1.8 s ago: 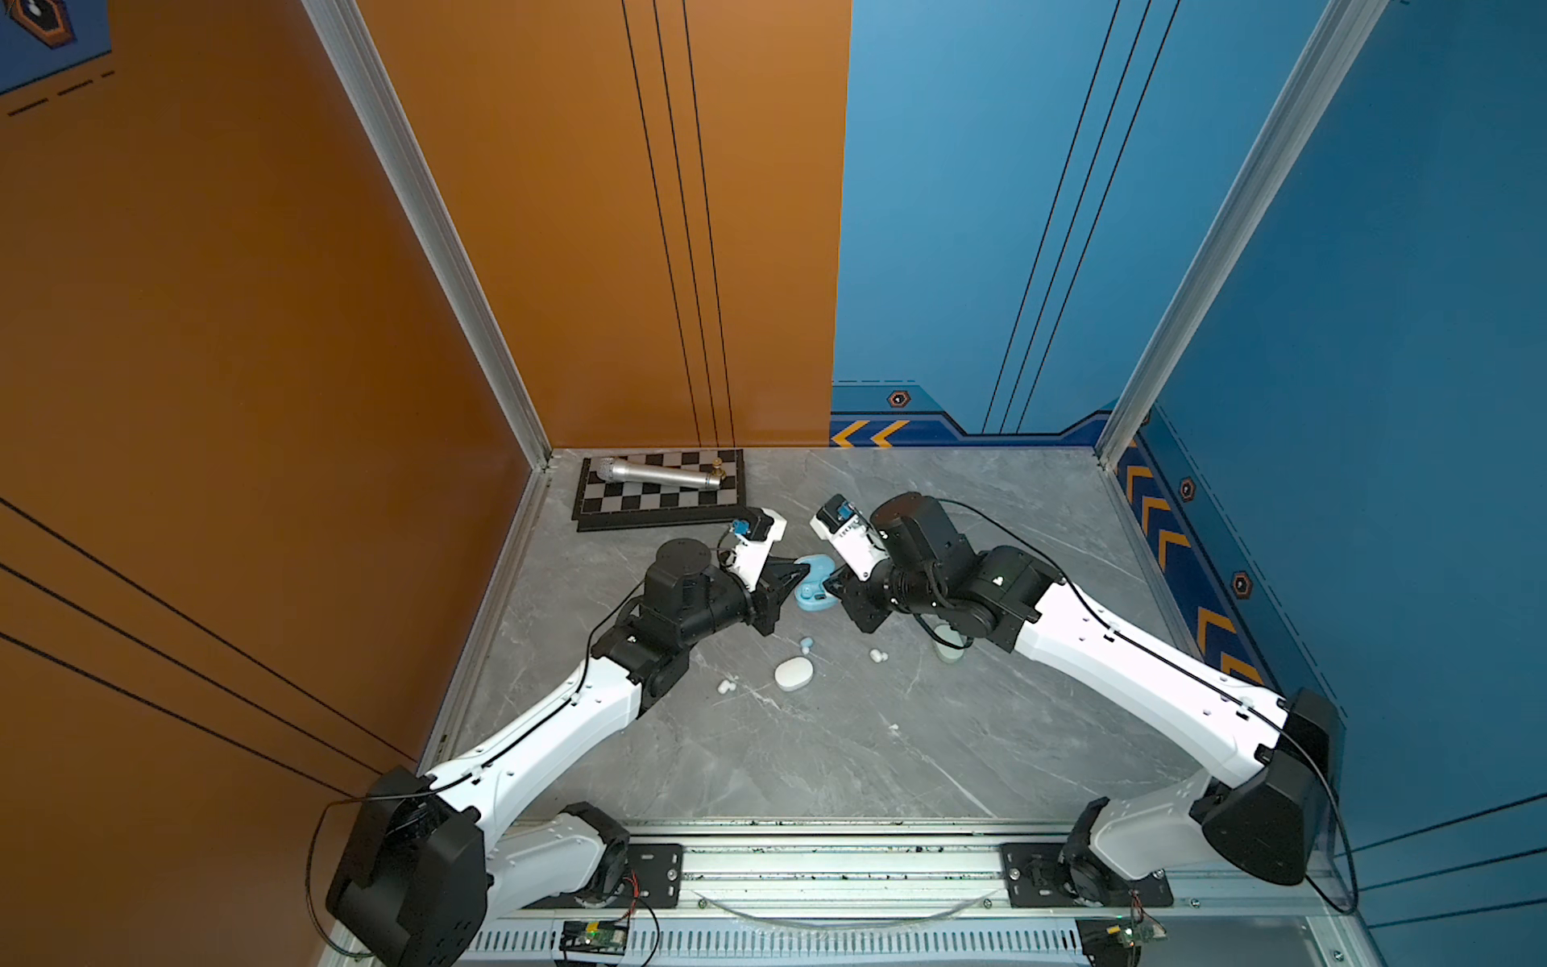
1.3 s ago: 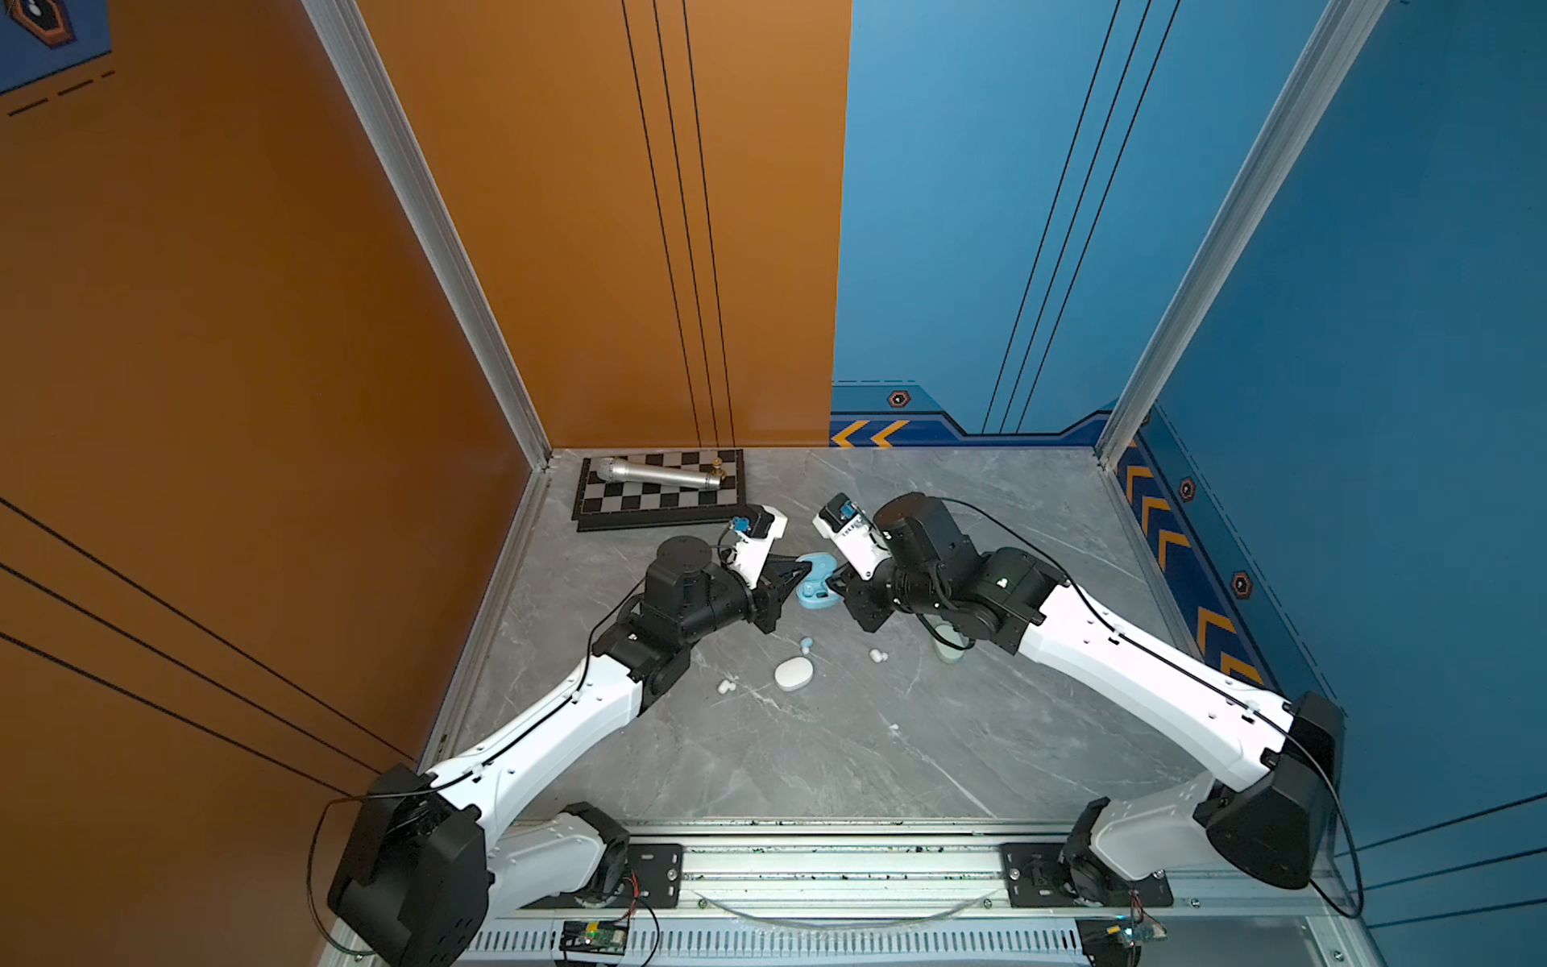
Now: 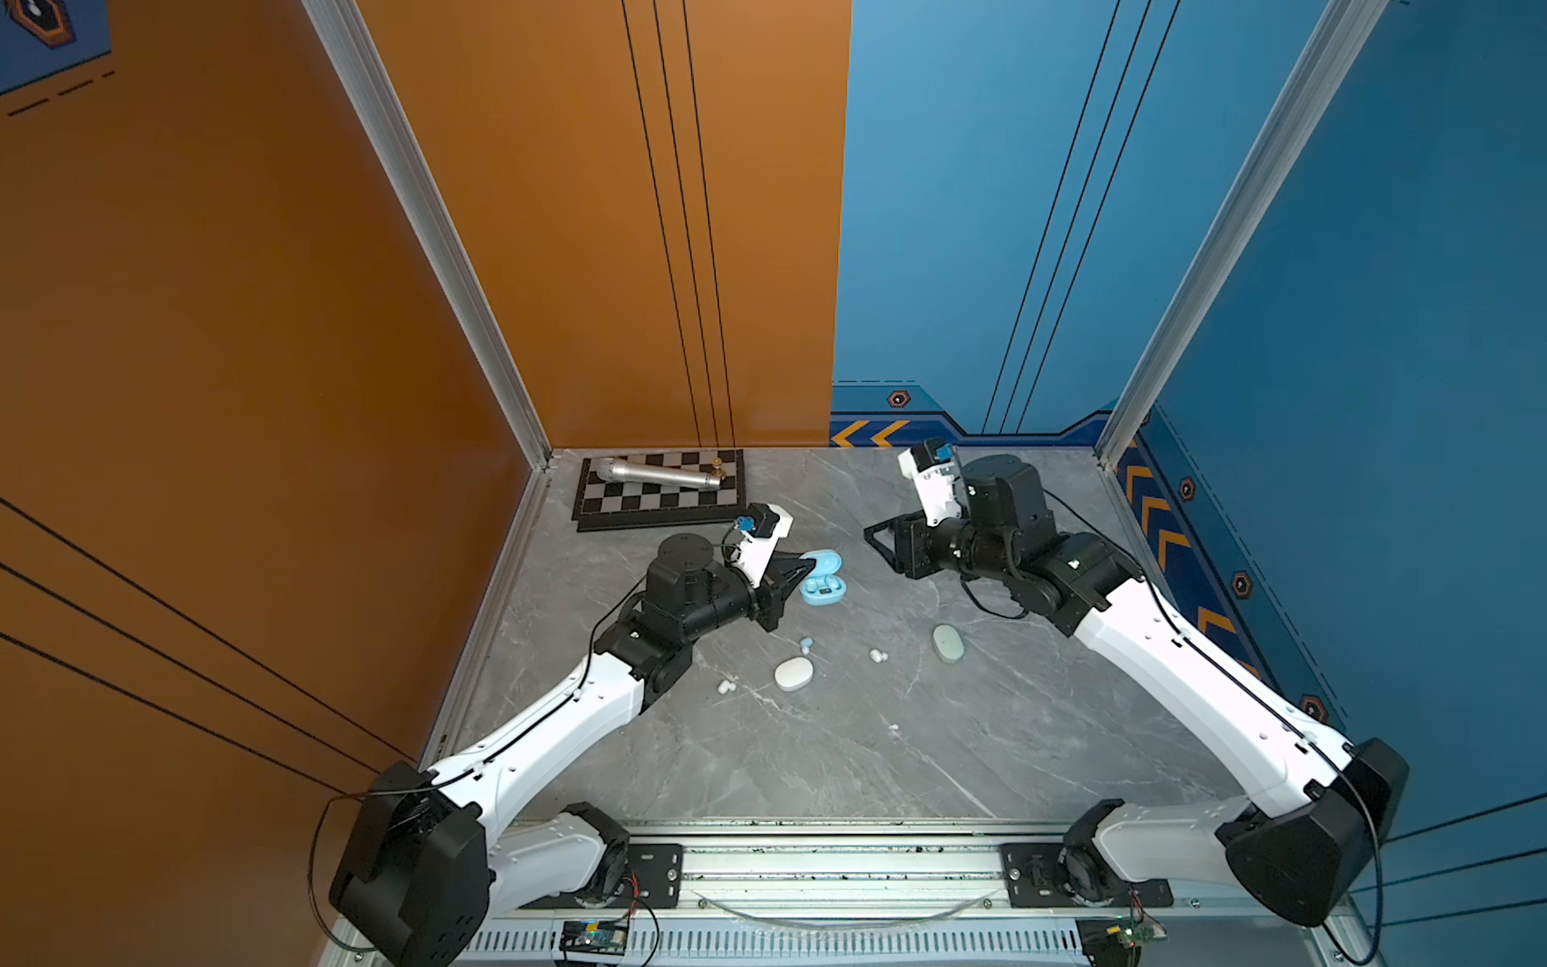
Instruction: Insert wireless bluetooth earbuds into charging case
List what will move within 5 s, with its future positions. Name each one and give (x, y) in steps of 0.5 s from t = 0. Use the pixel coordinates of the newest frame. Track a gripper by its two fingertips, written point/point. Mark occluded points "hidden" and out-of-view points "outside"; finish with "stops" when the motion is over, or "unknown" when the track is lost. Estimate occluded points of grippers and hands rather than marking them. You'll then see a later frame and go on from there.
light blue charging case: (822, 578) (807, 571) (740, 614) (736, 619) (732, 624) (728, 625) (725, 623) (735, 616) (776, 597) (821, 572) (827, 571)
light blue earbud: (805, 645) (805, 645) (805, 645) hidden hidden hidden hidden hidden hidden (836, 563) hidden
robot's left gripper: (811, 560)/(814, 563) (793, 551)/(796, 554) (722, 598)/(726, 601) (718, 611)/(723, 614) (716, 611)/(721, 614) (710, 609)/(715, 611) (706, 607)/(711, 609) (716, 605)/(720, 607) (761, 580)/(765, 582) (807, 554)/(811, 557) (816, 553)/(820, 556)
robot's right gripper: (864, 535)/(887, 528) (871, 550)/(893, 553) (808, 629)/(834, 635) (802, 633)/(821, 642) (796, 632)/(809, 639) (794, 634)/(806, 639) (795, 639)/(804, 641) (808, 617)/(815, 617) (862, 553)/(868, 555) (831, 561)/(836, 563) (820, 562)/(825, 564)

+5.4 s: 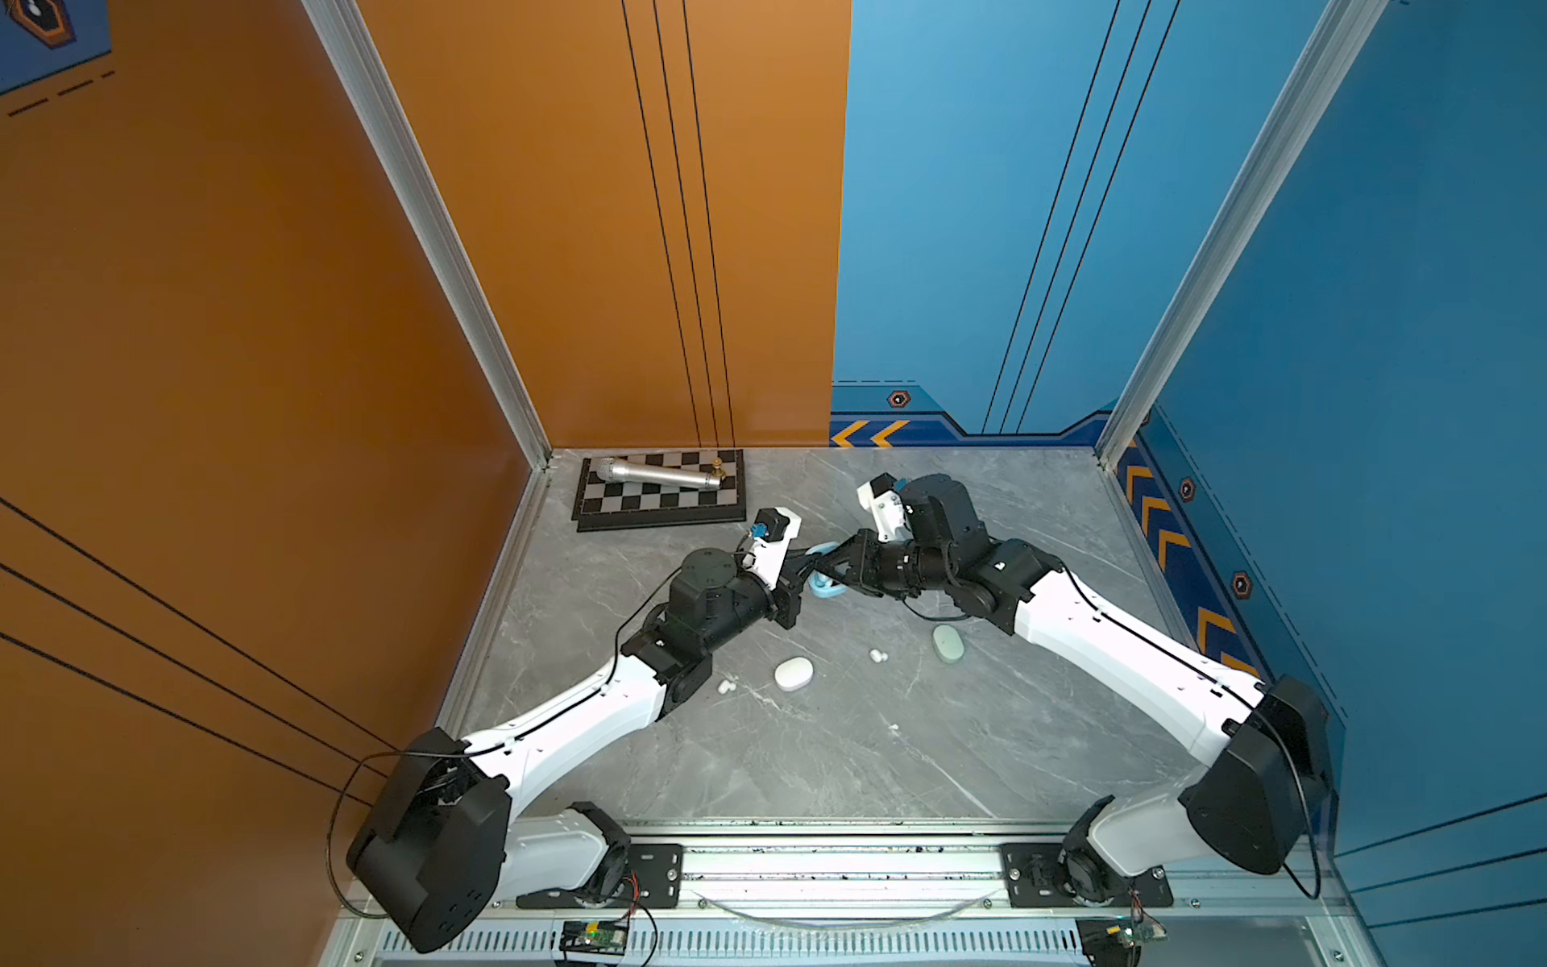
robot's right gripper: (818, 566)/(823, 568) (816, 561)/(821, 564) (815, 560)/(820, 563) (815, 560)/(820, 563) (815, 557)/(824, 561) (818, 557)/(830, 561) (824, 550)/(837, 554) (828, 537)/(842, 540) (814, 546)/(838, 556) stops

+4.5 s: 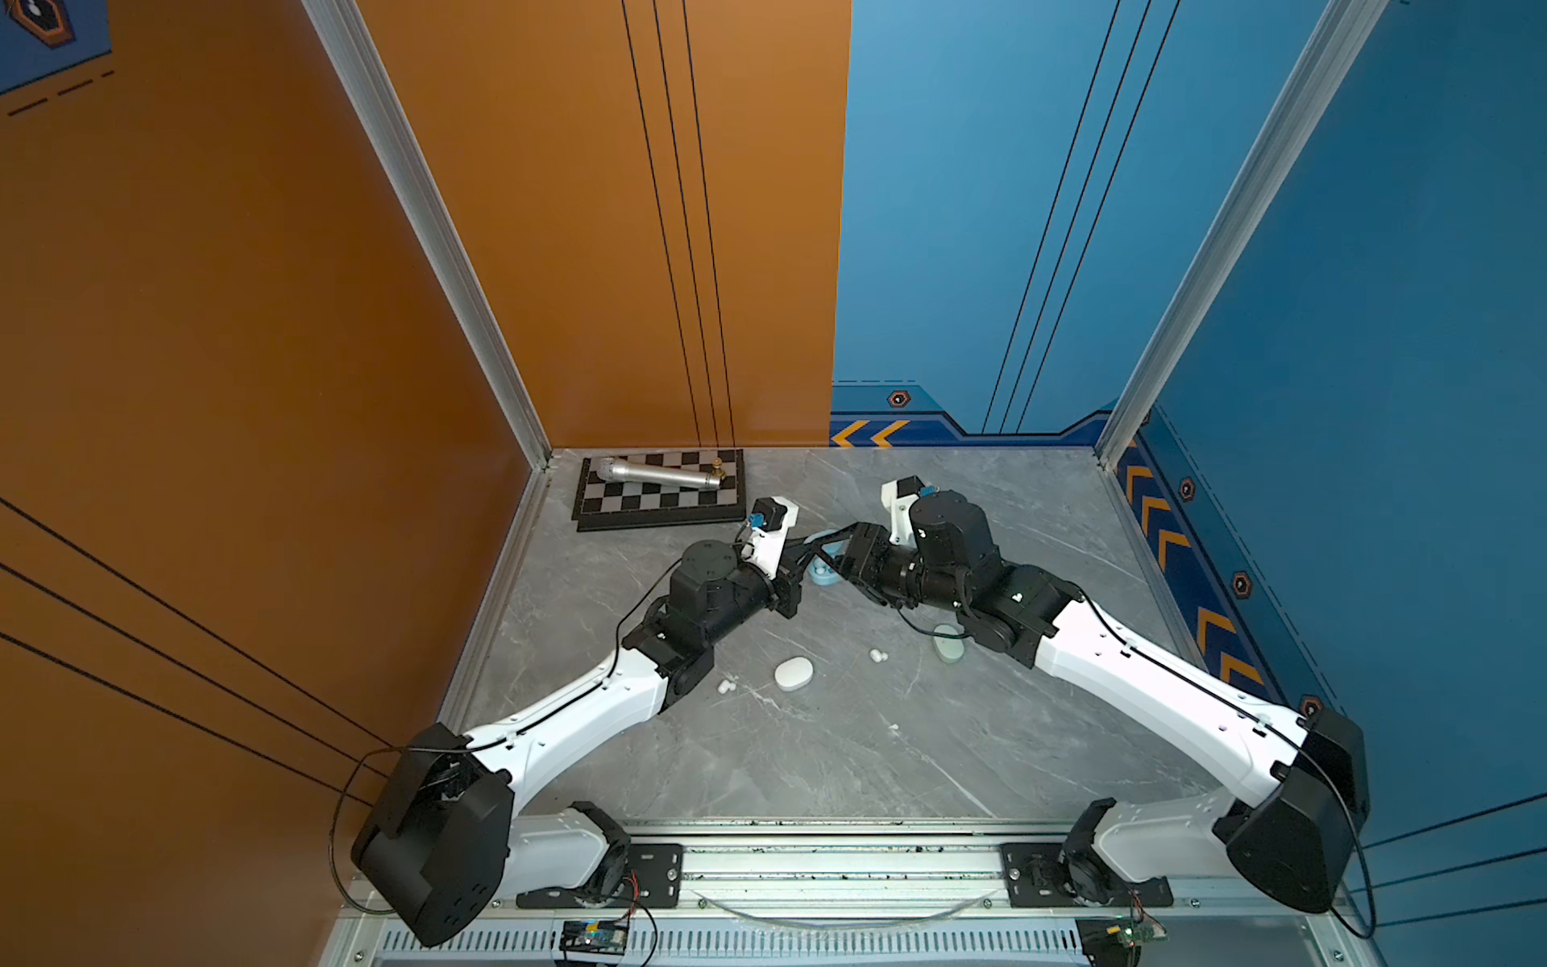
light blue charging case: (827, 558) (825, 558) (824, 558) (841, 561) (888, 589) (914, 631) (910, 593) (909, 584) (902, 587) stops
light blue earbud: (822, 571) (820, 571) (819, 571) (836, 573) (882, 600) (909, 641) (905, 603) (905, 594) (899, 597) stops
robot's left gripper: (814, 542)/(818, 544) (814, 542)/(818, 544) (813, 542)/(817, 544) (810, 538)/(814, 541) (877, 566)/(881, 570) (918, 631)/(920, 635) (897, 572)/(900, 575) (900, 564)/(903, 566) (885, 578)/(890, 580) (866, 580)/(890, 588) (820, 542)/(873, 562)
robot's right gripper: (815, 545)/(835, 561) (809, 545)/(829, 562) (803, 541)/(822, 557) (823, 509)/(845, 522) (979, 498)/(999, 518) (1006, 568)/(1027, 591) (977, 576)/(1000, 596) (971, 566)/(993, 586) (972, 566)/(993, 585) (972, 562)/(997, 585) (924, 557)/(971, 584)

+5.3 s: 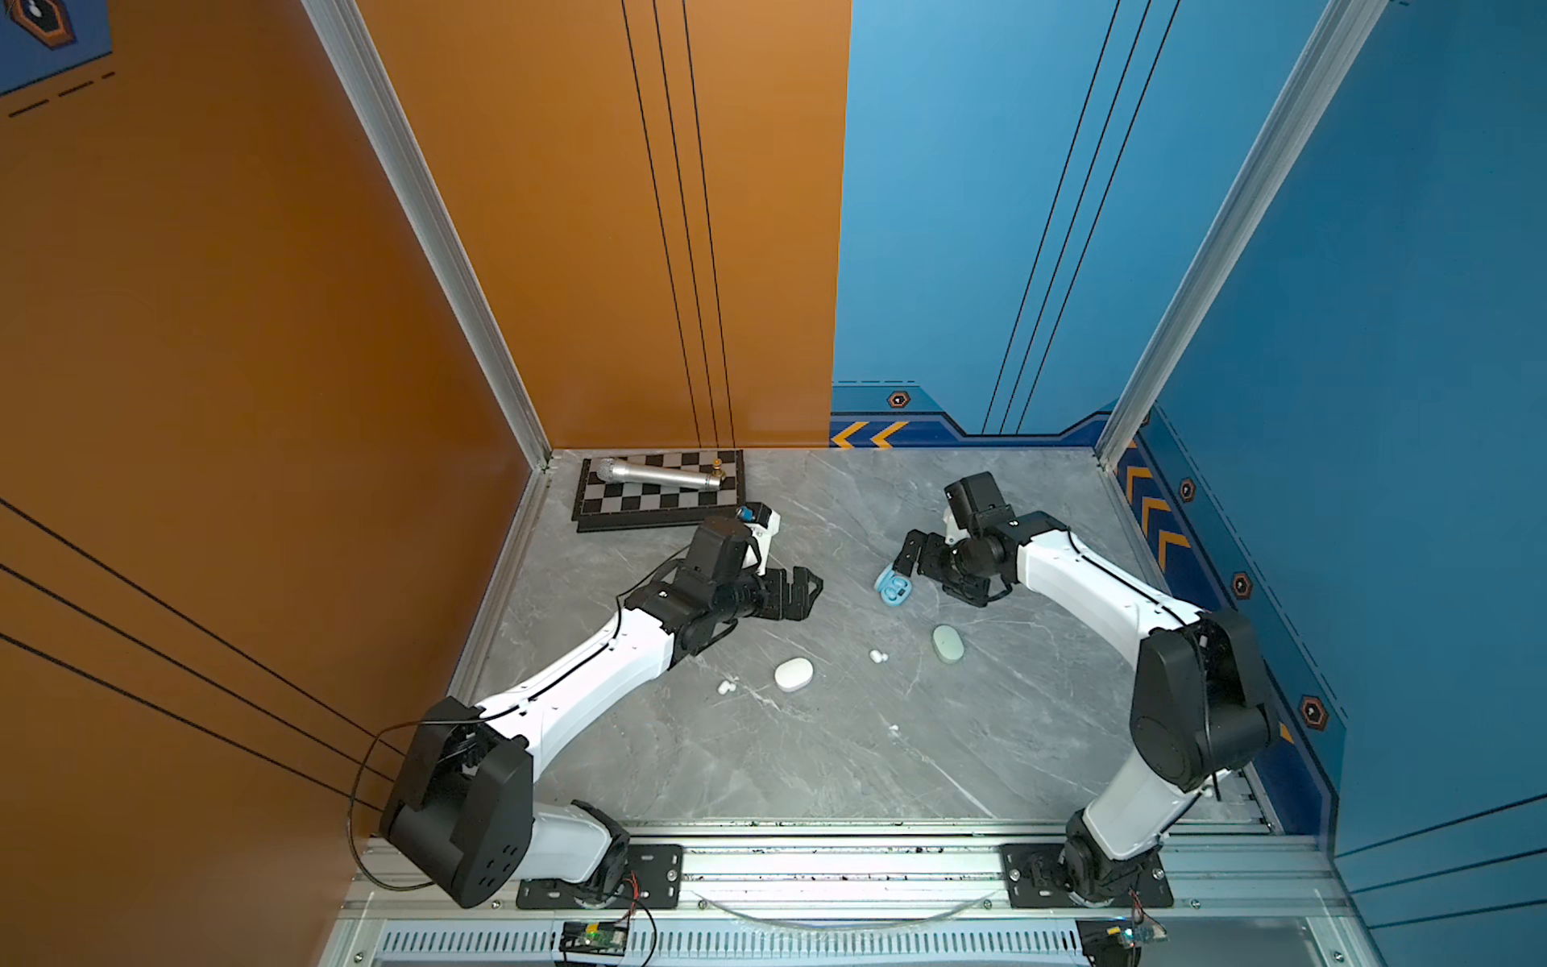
white charging case: (793, 672) (793, 672) (793, 672) (793, 672) (793, 672) (793, 672) (793, 672) (793, 672) (791, 674) (798, 650) (812, 625)
robot's left gripper: (768, 578)/(820, 584) (757, 609)/(807, 614) (752, 607)/(801, 614) (749, 602)/(798, 612) (724, 603)/(773, 606) (698, 614)/(750, 633) (674, 646)/(726, 696) (673, 653)/(721, 709) (674, 655)/(721, 711) (689, 659)/(732, 715) (748, 606)/(791, 629)
robot's right gripper: (894, 565)/(945, 588) (864, 565)/(914, 587) (877, 573)/(926, 596) (890, 575)/(938, 598) (821, 635)/(872, 618) (819, 735)/(830, 678) (817, 713)/(815, 660) (795, 693)/(791, 647) (791, 693)/(789, 666) (793, 680)/(793, 657) (816, 634)/(821, 608)

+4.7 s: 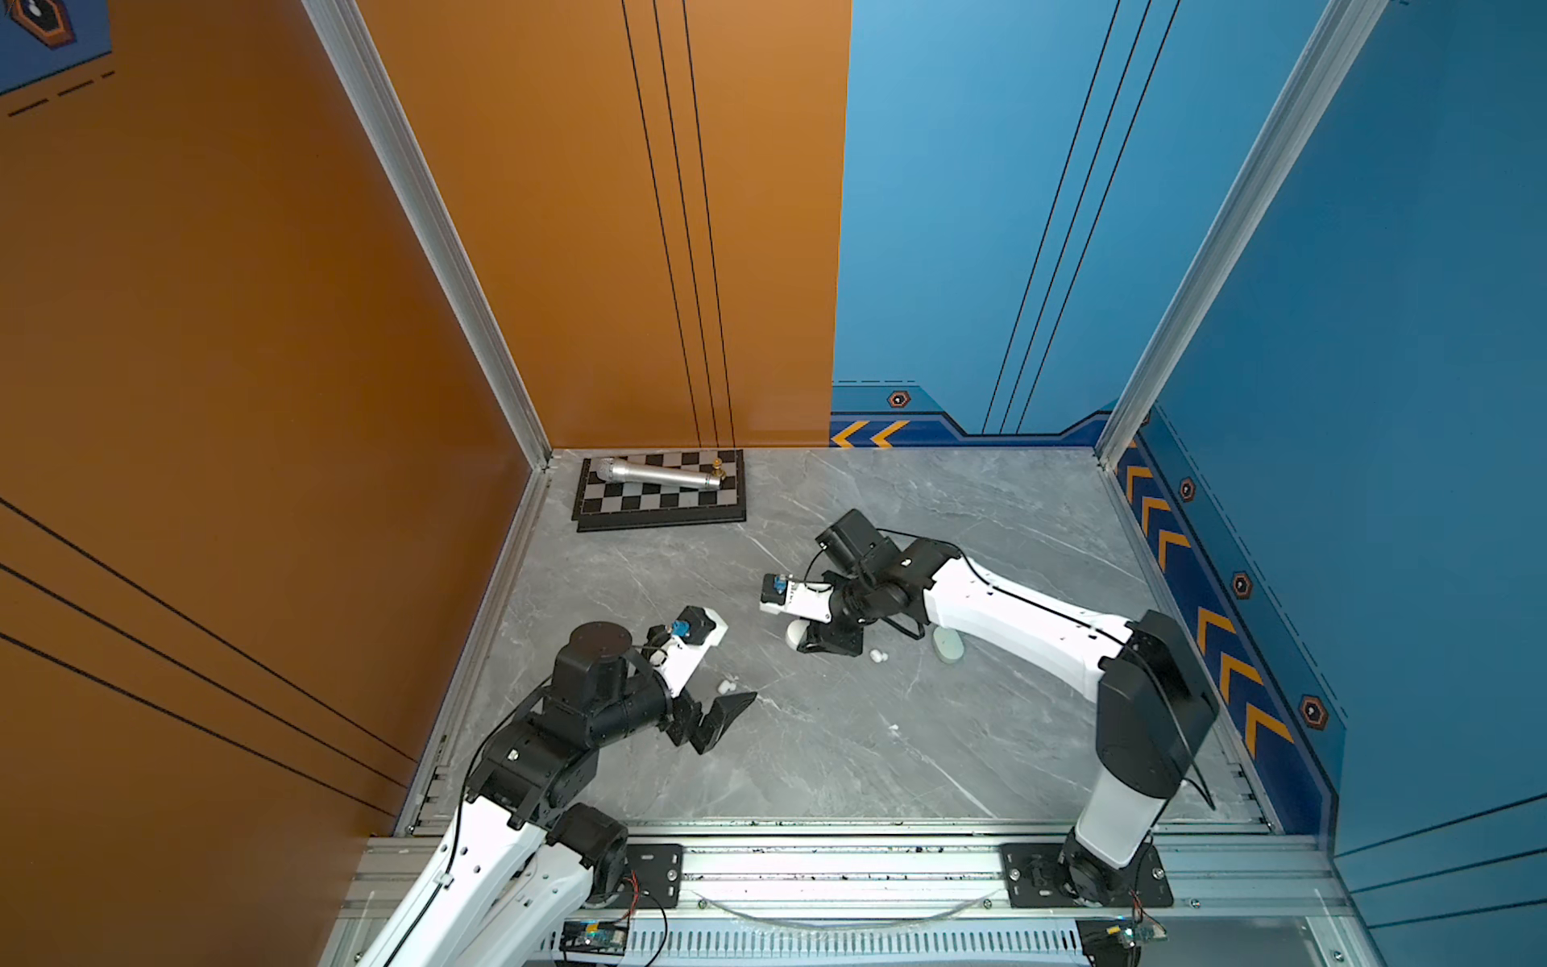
white charging case: (803, 633) (819, 619) (813, 625) (818, 620) (821, 613) (818, 610) (815, 607) (817, 605) (826, 600) (844, 614) (843, 646)
robot's left gripper: (711, 643)/(754, 695) (763, 612)/(804, 619) (805, 623)/(833, 626) (814, 616)/(825, 617) (802, 606)/(813, 605) (799, 603)/(809, 601) (800, 602)/(810, 600) (800, 605)/(811, 602) (769, 591)/(798, 589) (778, 618)/(802, 664) (818, 641)/(829, 697)
robot's right gripper: (801, 647)/(803, 624) (818, 633)/(824, 605) (815, 642)/(821, 613) (819, 633)/(826, 604) (837, 627)/(859, 580) (827, 636)/(846, 589) (809, 635)/(823, 598) (810, 626)/(821, 601) (820, 620)/(830, 596) (850, 633)/(855, 608) (852, 670)/(853, 644)

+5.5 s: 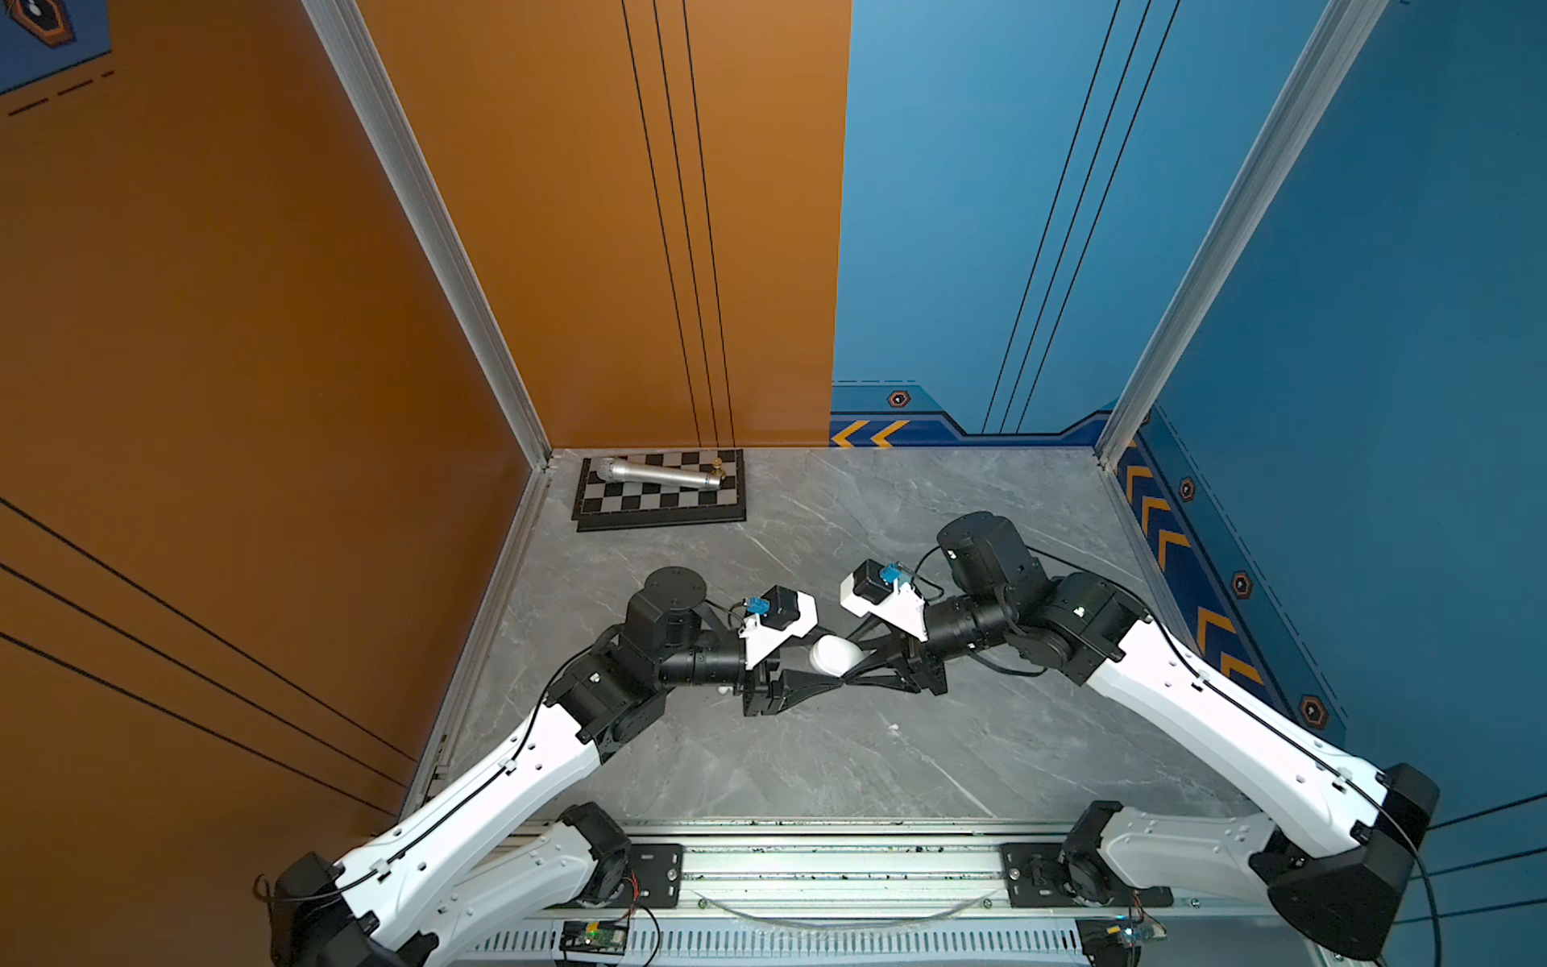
robot's left gripper: (835, 639)/(842, 683) (833, 649)/(837, 681) (831, 649)/(837, 687) (831, 653)/(835, 684) (827, 652)/(833, 682) (825, 651)/(832, 680) (826, 651)/(832, 680) (828, 648)/(834, 677) (832, 645)/(839, 672) (823, 624)/(840, 679) (804, 584)/(826, 635)
robot's right gripper: (845, 677)/(845, 650) (845, 680)/(845, 653) (843, 680)/(843, 653) (842, 681)/(842, 654) (840, 679)/(844, 635) (843, 637)/(854, 594) (845, 630)/(854, 600) (846, 628)/(851, 607) stops

